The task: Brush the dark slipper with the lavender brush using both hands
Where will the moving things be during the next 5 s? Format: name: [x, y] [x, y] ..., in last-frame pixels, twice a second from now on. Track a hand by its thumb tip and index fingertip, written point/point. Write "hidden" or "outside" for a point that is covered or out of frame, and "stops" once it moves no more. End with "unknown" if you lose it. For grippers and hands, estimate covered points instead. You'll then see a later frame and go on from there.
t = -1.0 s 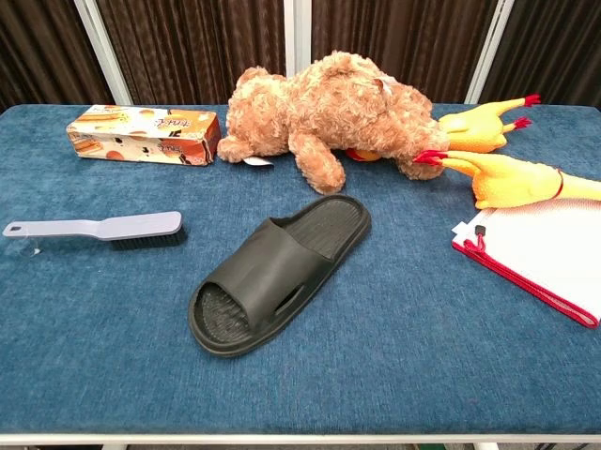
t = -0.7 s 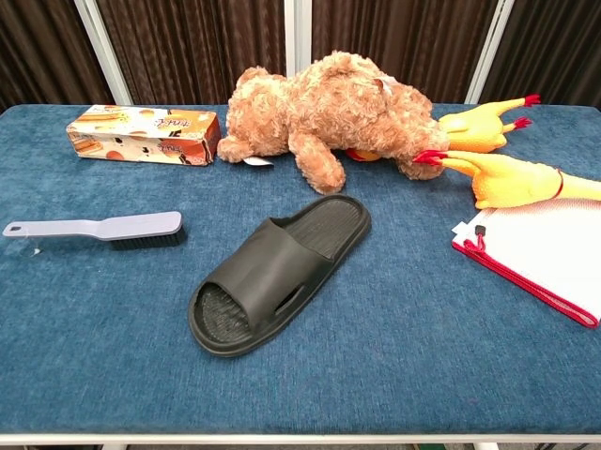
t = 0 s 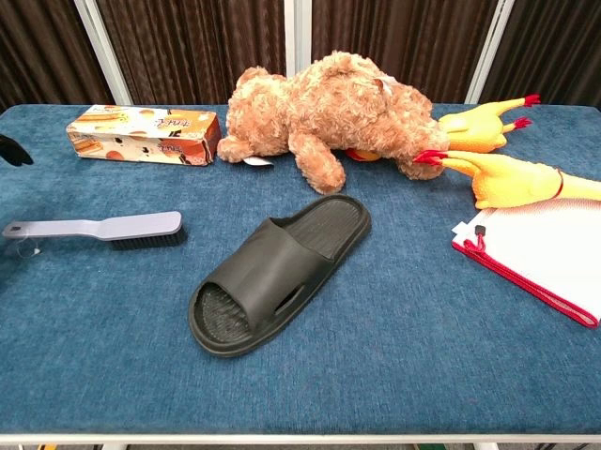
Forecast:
lavender brush: [103, 230] [103, 230] [103, 231] [102, 233] [103, 223] [110, 169] [118, 189] [154, 222] [178, 209] [199, 241] [196, 219]
left robot hand: [0, 214]/[31, 163] [41, 258]/[74, 213] [57, 272]/[81, 225] [72, 279]/[80, 242] [85, 274]/[68, 236] [107, 193]/[68, 189] [107, 214]/[49, 203] [143, 240]/[94, 231] [172, 223]/[127, 219] [191, 259]/[149, 256] [188, 236]/[145, 235]
right robot hand: outside outside outside outside outside outside [466, 228]/[372, 140] [371, 255]/[290, 201] [357, 250]/[298, 213] stops

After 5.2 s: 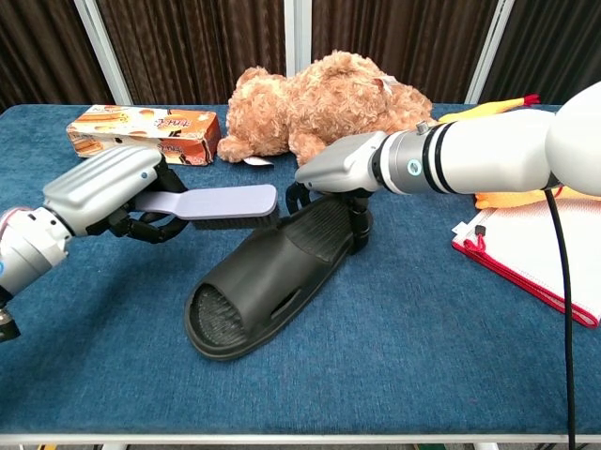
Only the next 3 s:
lavender brush: [193, 205] [188, 254] [182, 237] [181, 264] [151, 236] [126, 228] [114, 239]
left robot hand: [184, 221]/[141, 220] [181, 277]/[141, 271] [172, 256]/[131, 250] [177, 287]/[137, 283] [147, 257]/[104, 253] [120, 251]/[107, 227] [63, 243]/[87, 163]
right robot hand: [353, 251]/[294, 213] [351, 250]/[292, 212] [351, 250]/[292, 212] [350, 251]/[292, 211] [359, 241]/[285, 187] [406, 189]/[322, 111] [518, 149]/[441, 44]

